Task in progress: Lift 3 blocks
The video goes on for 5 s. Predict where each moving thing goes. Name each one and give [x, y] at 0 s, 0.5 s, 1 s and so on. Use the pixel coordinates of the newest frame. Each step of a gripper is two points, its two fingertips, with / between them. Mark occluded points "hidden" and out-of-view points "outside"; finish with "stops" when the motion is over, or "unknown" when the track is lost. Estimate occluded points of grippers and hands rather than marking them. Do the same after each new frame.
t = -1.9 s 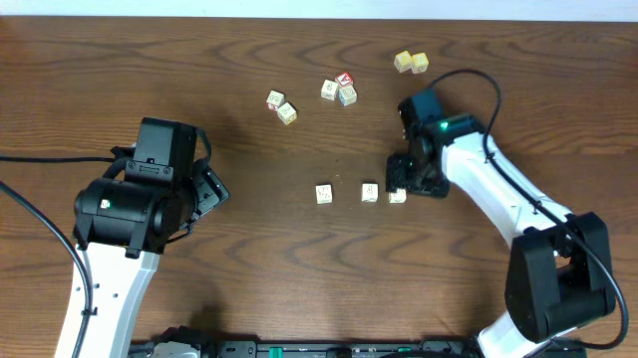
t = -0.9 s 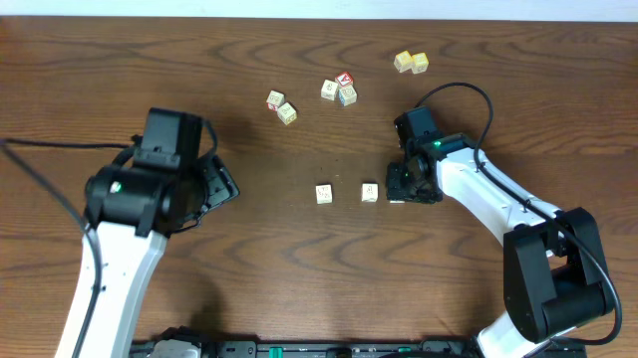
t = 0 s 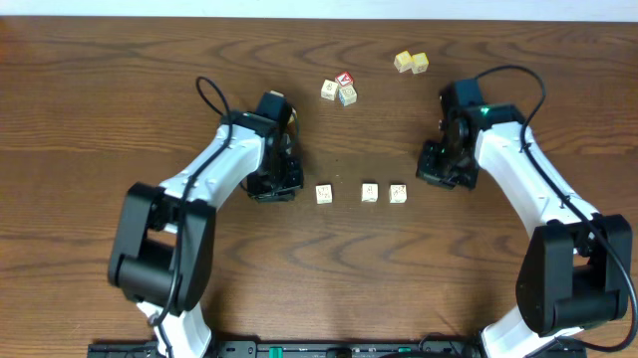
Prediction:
white picture block: [324, 194] [324, 194] [326, 194] [336, 194] [341, 195] [348, 197] [348, 197] [348, 197] hidden hidden hidden
white picture block: [398, 194] [398, 194] [398, 194] [397, 194] [395, 194] [384, 193] stops
robot's left gripper: [287, 198]/[290, 197] [303, 196]/[304, 196] [314, 193]/[316, 193] [324, 192]/[325, 192] [331, 188]/[332, 187] [339, 186]/[341, 185] [333, 187]/[334, 187] [314, 210]/[316, 209] [345, 211]/[346, 210] [352, 203]/[353, 203] [354, 201]/[355, 200]
robot's right gripper: [430, 181]/[430, 181] [419, 194]/[419, 194] [410, 193]/[410, 193] [407, 194]/[407, 194] [405, 192]/[405, 192] [393, 193]/[393, 193] stops

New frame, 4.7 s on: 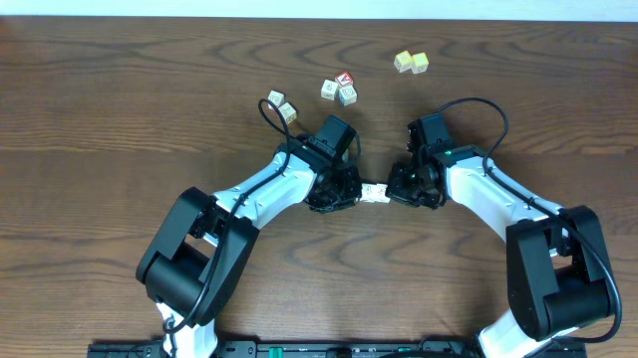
robot's left gripper: [352, 202]/[354, 202] [354, 200]/[355, 200] [345, 193]/[347, 193] [329, 176]/[331, 176] [328, 181]/[329, 181] [339, 169]/[341, 169] [334, 173]/[336, 173] [350, 163]/[351, 163] [350, 168]/[351, 168] [353, 180]/[354, 180] [352, 180]/[353, 180]

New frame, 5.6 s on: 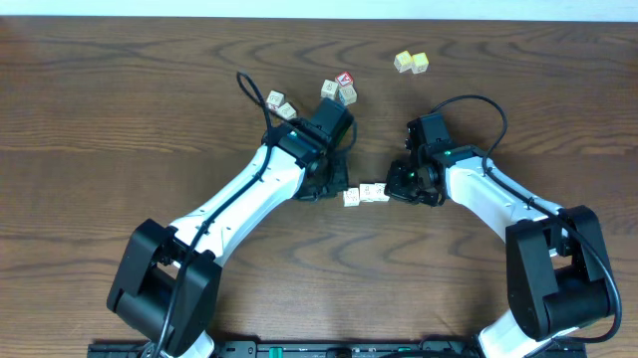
robot's left gripper: [326, 189]/[328, 189] [328, 211]/[329, 211] [346, 213]/[347, 213] [347, 214]/[349, 213] [351, 207]/[352, 207] [352, 204]/[354, 203] [349, 208]/[351, 207] [327, 187]/[328, 186] [320, 185]/[321, 185] [321, 187]/[322, 186] [305, 177]/[306, 176]

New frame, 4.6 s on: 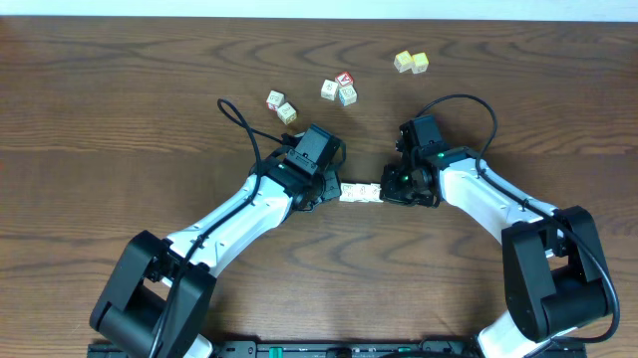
robot's left gripper: [321, 186]/[322, 185] [310, 183]/[311, 182] [330, 190]/[332, 190] [337, 194]/[338, 194] [337, 194]/[338, 194] [335, 193]/[337, 193] [335, 193]/[336, 193] [335, 193]/[336, 193] [335, 190]/[336, 190] stops
robot's right gripper: [387, 194]/[387, 194] [399, 197]/[399, 197] [391, 196]/[391, 196] [386, 193]/[386, 193] [386, 190]/[386, 190] [383, 186]/[383, 186] [382, 187]/[382, 187] [381, 186]/[381, 186] [381, 185]/[381, 185] stops

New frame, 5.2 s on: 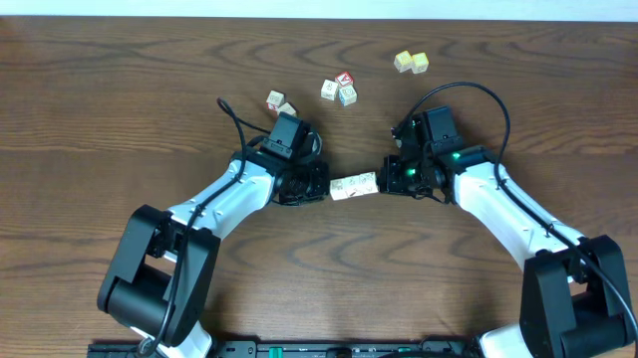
white picture block: [338, 189] [338, 185] [338, 182] [339, 180] [341, 175] [341, 174] [340, 175] stops
white block with hammer picture: [354, 186] [354, 184] [354, 180] [354, 178] [357, 175] stops
robot's left gripper: [329, 191]/[331, 191] [327, 186]/[329, 185] [328, 184]/[330, 183] [329, 180]/[330, 180] [332, 175]/[333, 175] [331, 176]/[332, 175] [330, 176]/[332, 175] stops

